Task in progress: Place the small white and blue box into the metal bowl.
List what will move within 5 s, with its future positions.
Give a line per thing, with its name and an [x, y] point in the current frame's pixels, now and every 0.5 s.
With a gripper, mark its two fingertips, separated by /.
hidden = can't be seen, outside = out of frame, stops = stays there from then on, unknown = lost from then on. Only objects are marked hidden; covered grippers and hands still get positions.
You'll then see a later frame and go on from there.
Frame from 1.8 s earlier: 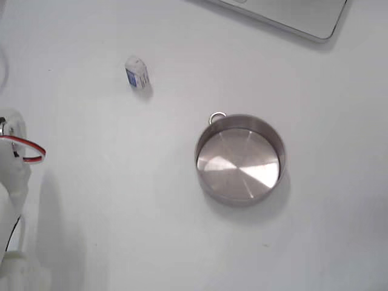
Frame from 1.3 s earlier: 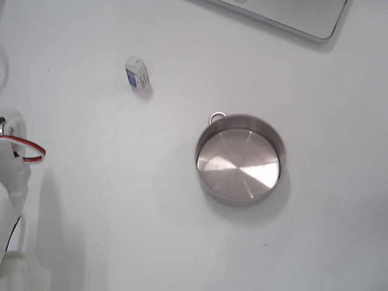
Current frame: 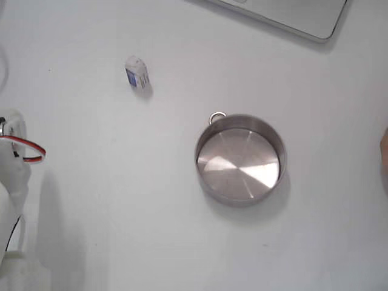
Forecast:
white robot gripper: [8, 115]/[16, 115] [25, 94]/[32, 95] [84, 37]/[90, 38] [118, 62]/[124, 65] [113, 81]/[132, 85] [108, 100]/[139, 105] [115, 81]/[147, 87] [120, 70]/[162, 78] [124, 65]/[166, 73] [125, 62]/[167, 73] [125, 62]/[147, 69]

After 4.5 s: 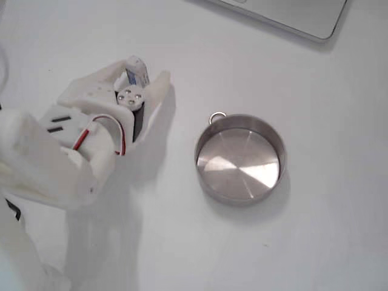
small white and blue box: [137, 73] [132, 72] [144, 68] [194, 73] [238, 129] [229, 141] [229, 147] stops
white robot gripper: [125, 62]/[167, 73] [125, 62]/[147, 69] [136, 59]/[159, 66] [185, 66]/[211, 72] [231, 114]/[254, 126] [226, 96]/[238, 106] [140, 29]/[148, 32] [3, 13]/[9, 14] [10, 68]/[18, 69] [18, 123]/[26, 124] [20, 119]/[29, 120]

